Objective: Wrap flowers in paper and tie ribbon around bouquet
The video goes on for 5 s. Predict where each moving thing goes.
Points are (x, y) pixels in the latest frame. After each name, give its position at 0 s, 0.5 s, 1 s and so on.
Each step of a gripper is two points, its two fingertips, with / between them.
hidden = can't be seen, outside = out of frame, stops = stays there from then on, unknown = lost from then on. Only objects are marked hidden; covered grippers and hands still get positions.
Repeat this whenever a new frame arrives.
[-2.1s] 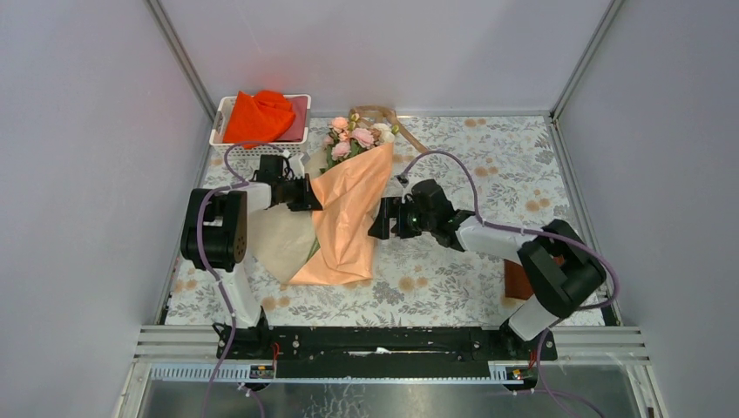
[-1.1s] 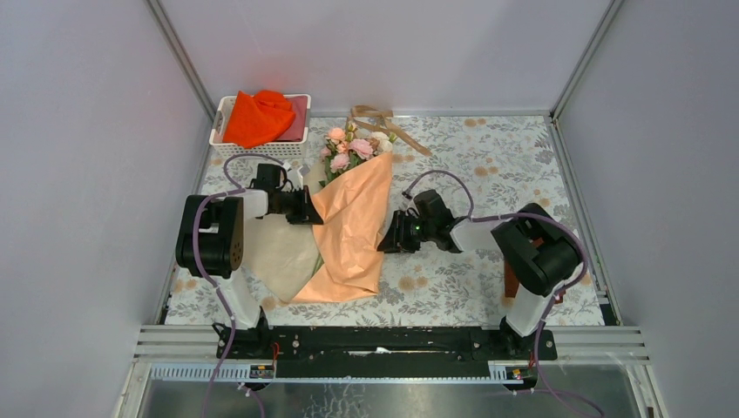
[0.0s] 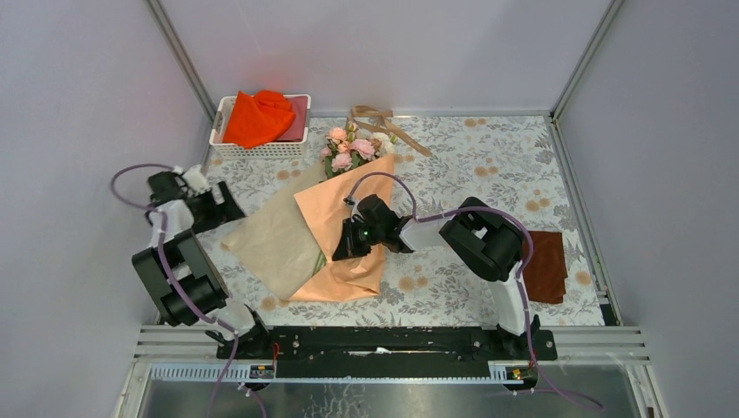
peach wrapping paper: (321, 232) (322, 232) (323, 232) (335, 230) (352, 226) (356, 225) (359, 222) (362, 217) stops
pink and white flowers: (348, 184) (348, 184) (348, 184) (349, 184) (352, 184) (355, 182) (360, 179) (366, 177) stops
robot's left gripper: (219, 222)/(244, 212) (211, 249)/(232, 241) (242, 242)/(252, 239) (270, 227)/(270, 227) (342, 202)/(342, 202) (357, 211)/(357, 211) (359, 214)/(359, 214) (393, 201)/(393, 201) (390, 217)/(390, 217) stops
robot's right gripper: (334, 258)/(334, 258) (334, 258)/(334, 258) (334, 258)/(334, 258) (333, 256)/(333, 256) (334, 255)/(334, 255) (346, 249)/(346, 249) (387, 253)/(396, 254) (377, 249)/(377, 249) (380, 256)/(380, 256) (405, 233)/(423, 234) (390, 232)/(396, 232)

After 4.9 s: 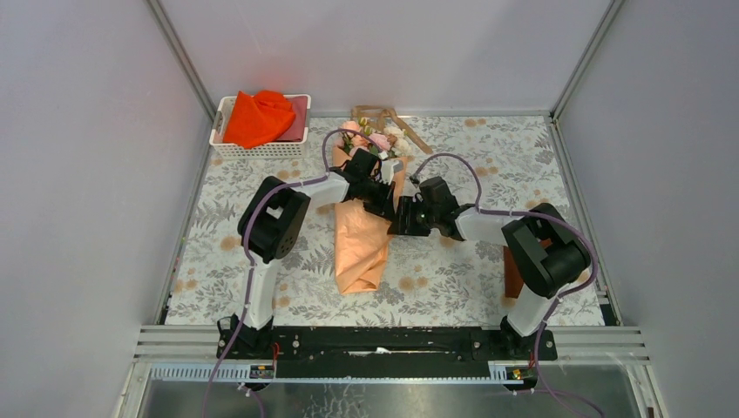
robot's left gripper: (392, 216)/(392, 216) (387, 205)/(399, 212) (373, 246)/(374, 248) (381, 279)/(381, 283) (390, 282)/(389, 290) (381, 276)/(381, 289) (380, 260)/(378, 285) (348, 210)/(358, 223) (326, 194)/(336, 198) (378, 236)/(383, 249) (379, 242)/(382, 256)
robot's right gripper: (389, 231)/(401, 231) (395, 234)/(395, 234) (395, 234)/(395, 234) (395, 232)/(395, 232) (395, 232)/(395, 232) (395, 232)/(395, 232) (395, 231)/(396, 231) (395, 229)/(395, 229) (394, 229)/(394, 229) (394, 229)/(394, 229) (413, 195)/(421, 198)

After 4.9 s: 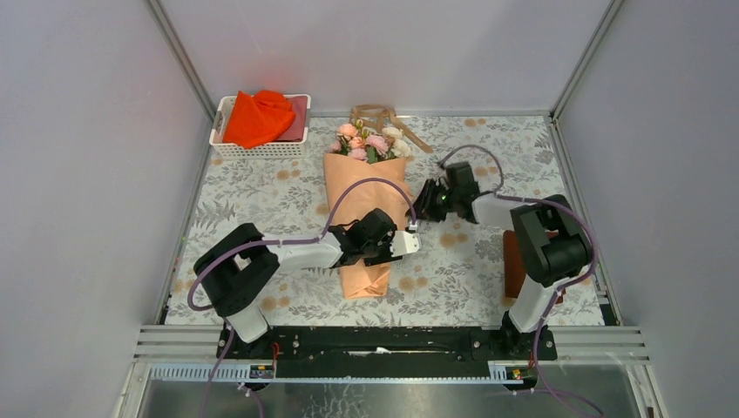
tan ribbon: (382, 124) (382, 124) (382, 124) (383, 125) (401, 136) (480, 117) (477, 233) (473, 240) (467, 237) stops
robot's right gripper: (407, 213)/(412, 215) (430, 130)/(446, 133) (426, 148)/(438, 147) (423, 154)/(424, 153) (448, 192)/(448, 192) (602, 125)/(602, 125) (607, 117)/(607, 117) (431, 248)/(433, 249) (407, 223)/(427, 230) (381, 203)/(397, 212) (381, 213)/(381, 213)

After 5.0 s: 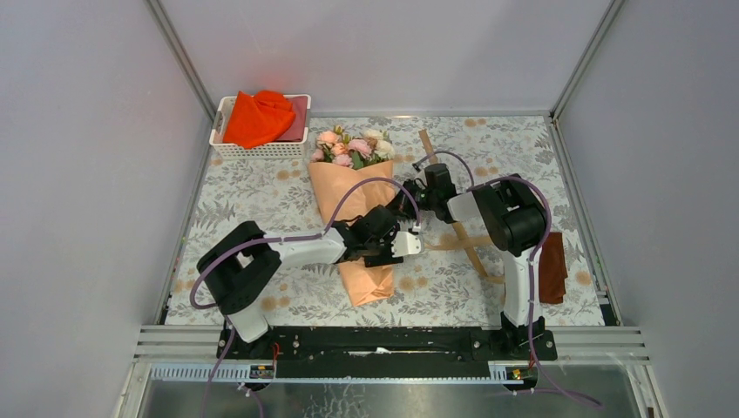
peach wrapping paper: (359, 224) (355, 223) (354, 223) (358, 222) (361, 220) (363, 220) (367, 237) (369, 244) stops
pink and white flowers: (356, 184) (351, 182) (351, 182) (352, 181) (354, 180) (355, 180) (363, 194) (366, 199) stops
tan ribbon: (465, 237) (465, 237) (465, 237) (463, 242) (456, 247) (426, 253) (400, 241) (394, 234) (395, 231) (395, 228) (385, 230)
robot's left gripper: (381, 241)/(383, 259) (417, 225)/(414, 255) (422, 228)/(416, 255) (414, 262)/(414, 262) (354, 313)/(354, 313) (295, 283)/(295, 283) (288, 199)/(288, 199) (329, 170)/(329, 170) (372, 234)/(372, 234) stops
robot's right gripper: (381, 213)/(381, 213) (378, 210)/(378, 210) (379, 209)/(379, 209) (380, 210)/(380, 210) (382, 198)/(382, 198) (383, 198)/(383, 198) (393, 217)/(393, 217) (395, 235)/(395, 235) (401, 231)/(410, 234) (426, 184)/(449, 188) (448, 201)/(448, 201)

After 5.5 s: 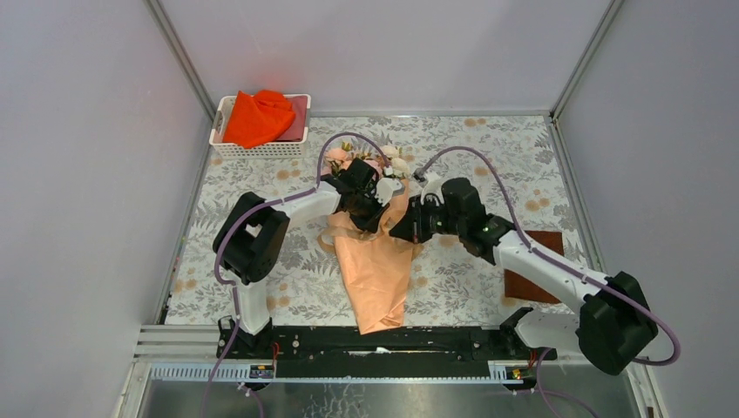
robot's left gripper: (375, 229)/(375, 229) (367, 220)/(367, 220) (380, 264)/(380, 264) (385, 202)/(385, 202) (372, 194)/(380, 204) (359, 170)/(363, 189) (368, 211)/(362, 238) (370, 230)/(369, 232) (367, 222)/(367, 222) (363, 214)/(363, 214) (363, 214)/(363, 214)
robot's right gripper: (391, 232)/(391, 232) (378, 246)/(378, 246) (367, 224)/(367, 224) (373, 229)/(373, 229) (372, 230)/(372, 230) (373, 234)/(373, 234) (374, 232)/(374, 232) (376, 227)/(376, 227) (377, 218)/(377, 218) (389, 223)/(393, 222) (384, 212)/(394, 208)

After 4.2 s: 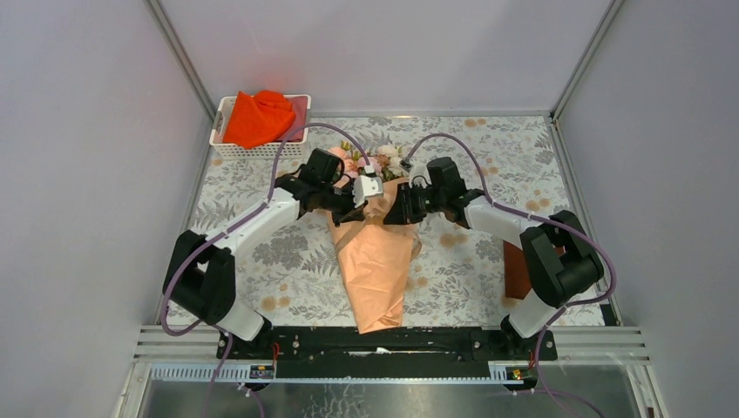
robot's right gripper: (384, 221)/(386, 220) (390, 217)/(398, 213) (382, 213)/(391, 210) (390, 222)/(399, 217) (381, 220)/(391, 213) (379, 217)/(387, 213) (380, 215)/(390, 209) (393, 235)/(401, 219) (380, 226)/(386, 214) (375, 220)/(376, 219) (368, 249)/(368, 248)

